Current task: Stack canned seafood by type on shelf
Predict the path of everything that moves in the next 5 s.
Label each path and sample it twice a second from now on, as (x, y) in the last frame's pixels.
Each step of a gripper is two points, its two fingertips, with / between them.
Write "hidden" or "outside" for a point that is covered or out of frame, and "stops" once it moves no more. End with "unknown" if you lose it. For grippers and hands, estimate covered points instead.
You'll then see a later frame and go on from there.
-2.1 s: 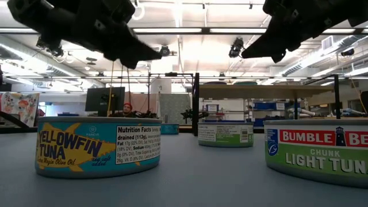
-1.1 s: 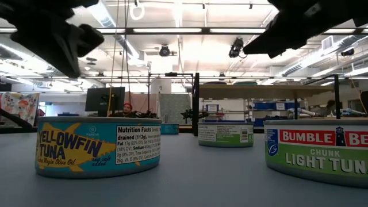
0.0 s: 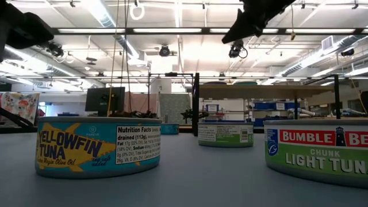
robot's left gripper: outside (67, 51)/(67, 51) (108, 53)/(108, 53) (110, 68)/(110, 68) (100, 73)/(100, 73) (85, 85)/(85, 85) (81, 95)/(81, 95) (68, 106)/(68, 106) (71, 113)/(70, 116) (71, 121)/(72, 125) (70, 124)/(71, 129)
robot's right gripper: (223, 42)/(223, 42) (233, 63)/(234, 63) (249, 77)/(249, 77) (251, 73)/(251, 73) (236, 55)/(236, 55) (228, 42)/(228, 42) (234, 39)/(233, 39) (239, 53)/(239, 53) (239, 57)/(238, 57) stops

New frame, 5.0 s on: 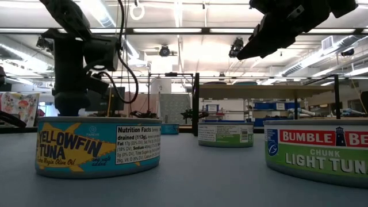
dark blue seafood can: hidden hidden hidden (134, 121) (154, 97) (158, 93) (161, 92) (161, 91) (165, 83) (178, 54) (190, 25)
robot's left gripper: (70, 125)/(71, 129) (73, 127)/(73, 127) (92, 124)/(92, 124) (130, 109)/(130, 109) (157, 74)/(157, 74) (158, 73)/(158, 73) (161, 71)/(161, 71) (164, 67)/(164, 67) (167, 65)/(166, 62) (159, 40)/(158, 33) (149, 24)/(148, 16)
robot's right gripper: (238, 57)/(238, 57) (238, 56)/(238, 56) (237, 57)/(237, 57) (237, 56)/(236, 56) (235, 59)/(232, 59) (207, 77)/(202, 67) (175, 90)/(170, 69) (169, 90)/(167, 78) (170, 88)/(167, 77) (171, 81)/(169, 69) (188, 23)/(189, 13)

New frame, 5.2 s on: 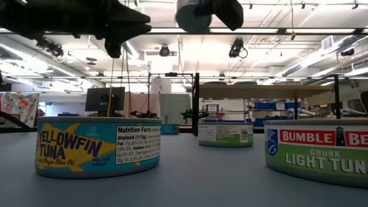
dark blue seafood can: (194, 15) (203, 45) (208, 66) (211, 74) (214, 75) (215, 76) (215, 75) (215, 75) (216, 77) stops
robot's left gripper: (151, 25)/(150, 18) (151, 21)/(150, 13) stops
robot's right gripper: (197, 14)/(198, 5) (204, 45)/(204, 38) (209, 71)/(208, 64) (212, 75)/(211, 68) (214, 77)/(213, 69) (216, 78)/(215, 67) (215, 76)/(214, 65) (215, 78)/(215, 68) (216, 79)/(217, 70) (214, 80)/(216, 71) (207, 65)/(209, 60)

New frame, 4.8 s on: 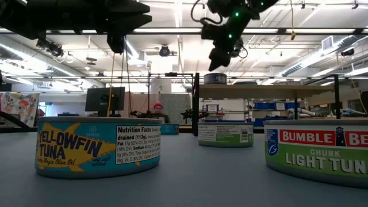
teal yellowfin tuna can: (98, 147) (98, 147) (98, 147) (98, 147) (98, 147) (98, 147) (98, 147) (98, 147) (98, 147) (98, 146) (85, 106)
robot's left gripper: (151, 17)/(149, 8) (151, 17)/(148, 8) (151, 17)/(148, 8) (151, 17)/(148, 9) (150, 17)/(148, 12) (149, 28)/(149, 28) (91, 27)/(90, 26) (104, 76)/(92, 62) (114, 122)/(108, 109) (105, 136)/(97, 127) (100, 137)/(99, 137)
robot's right gripper: (210, 70)/(212, 62) (205, 61)/(205, 61) (225, 58)/(225, 58) (233, 41)/(233, 41) (246, 41)/(246, 41) (244, 44)/(244, 44) (239, 52)/(239, 52) (241, 48)/(241, 48) (241, 48)/(241, 48) (240, 47)/(240, 47) (239, 45)/(239, 45)

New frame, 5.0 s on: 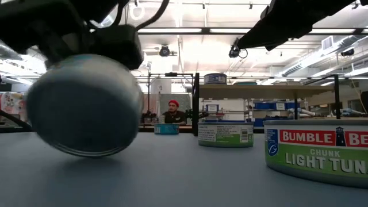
teal yellowfin tuna can: (85, 106) (126, 112) (135, 115) (138, 115) (141, 115) (144, 117) (144, 102) (167, 55) (221, 46) (240, 58) (242, 69)
robot's left gripper: (100, 137)/(99, 137) (122, 115)/(122, 115) (128, 70)/(128, 70) (122, 52)/(122, 52) (113, 45)/(113, 45) stops
robot's right gripper: (239, 45)/(239, 45) (239, 45)/(239, 45) (231, 32)/(229, 39) (199, 13)/(202, 31) (134, 40)/(155, 56) (134, 90)/(158, 95) (144, 93)/(152, 94) (175, 22)/(180, 27) (233, 20)/(238, 23) (243, 57)/(249, 60) (247, 63)/(253, 67)

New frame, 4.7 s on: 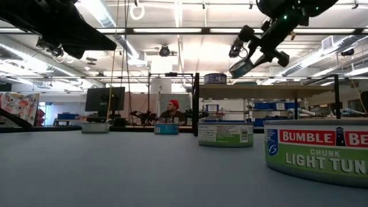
teal yellowfin tuna can: (241, 68) (243, 71) (242, 75) (241, 75) (241, 75) (243, 77) stops
robot's left gripper: (114, 46)/(114, 46) (114, 46)/(114, 46) (114, 46)/(114, 46) (127, 41)/(127, 41) (156, 32)/(156, 32) (158, 29)/(158, 29) stops
robot's right gripper: (245, 61)/(251, 65) (247, 65)/(253, 69) (246, 69)/(251, 74) (246, 69)/(251, 74) (247, 70)/(252, 75) (248, 74)/(253, 78) (247, 74)/(255, 81) (246, 73)/(255, 81) (242, 66)/(251, 71) (241, 63)/(246, 66) (241, 70)/(241, 70)

